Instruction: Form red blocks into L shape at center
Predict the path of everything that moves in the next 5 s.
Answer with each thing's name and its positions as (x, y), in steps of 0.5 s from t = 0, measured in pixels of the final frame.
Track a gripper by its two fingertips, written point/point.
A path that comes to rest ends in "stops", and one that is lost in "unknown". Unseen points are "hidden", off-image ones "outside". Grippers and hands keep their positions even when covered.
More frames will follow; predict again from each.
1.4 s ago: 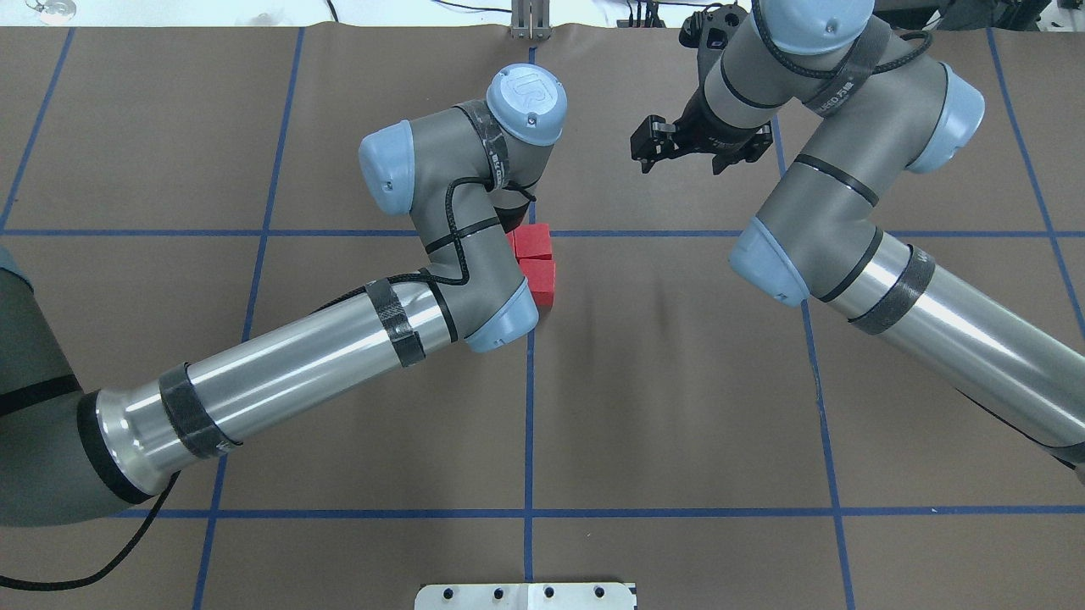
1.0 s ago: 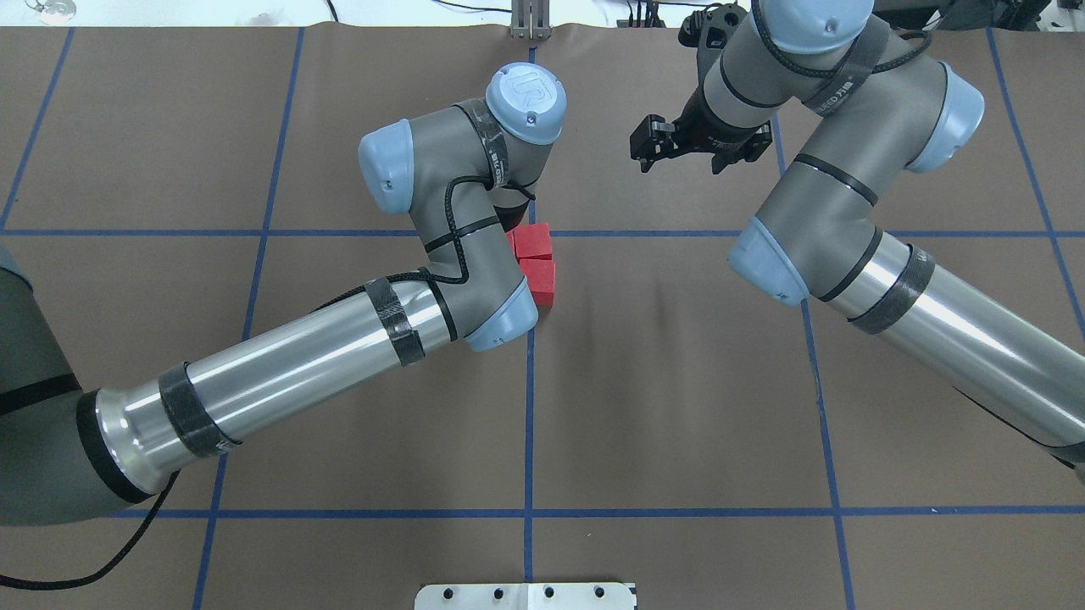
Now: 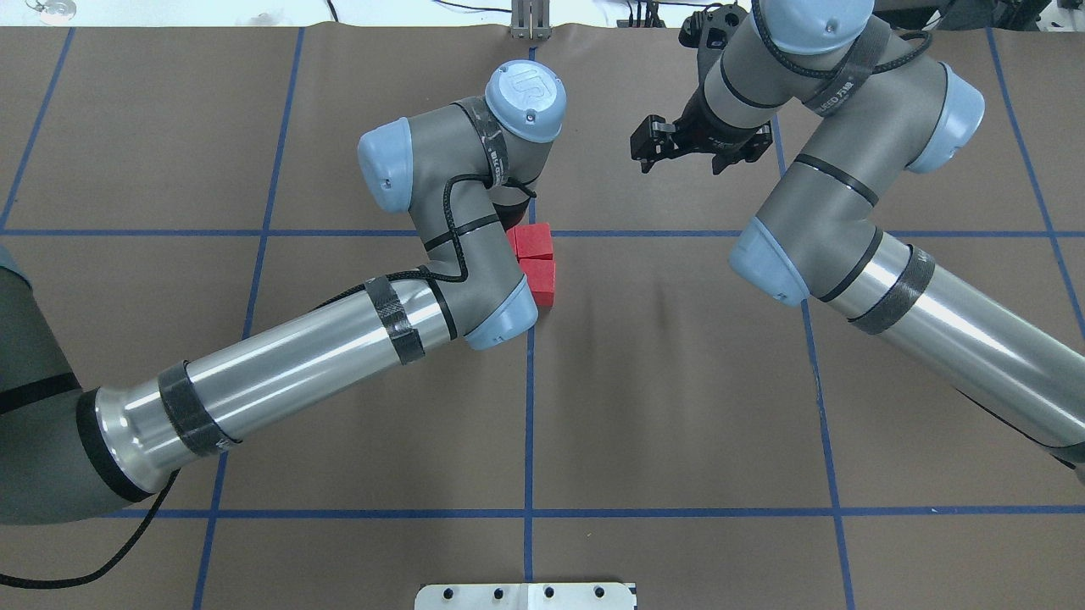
robot's left gripper: (482, 265)/(480, 234) (482, 265)/(480, 234) (482, 266)/(480, 234) (483, 267)/(481, 233) (483, 269)/(481, 229) (457, 256)/(464, 200) (353, 209)/(395, 161) (228, 187)/(293, 164) (20, 174)/(92, 174) outside outside
robot's right gripper: (646, 166)/(711, 167) (646, 166)/(711, 167) (647, 167)/(712, 168) (649, 167)/(713, 169) (647, 166)/(713, 167) (658, 150)/(724, 153) (741, 101)/(809, 99) (905, 66)/(974, 63) outside outside outside

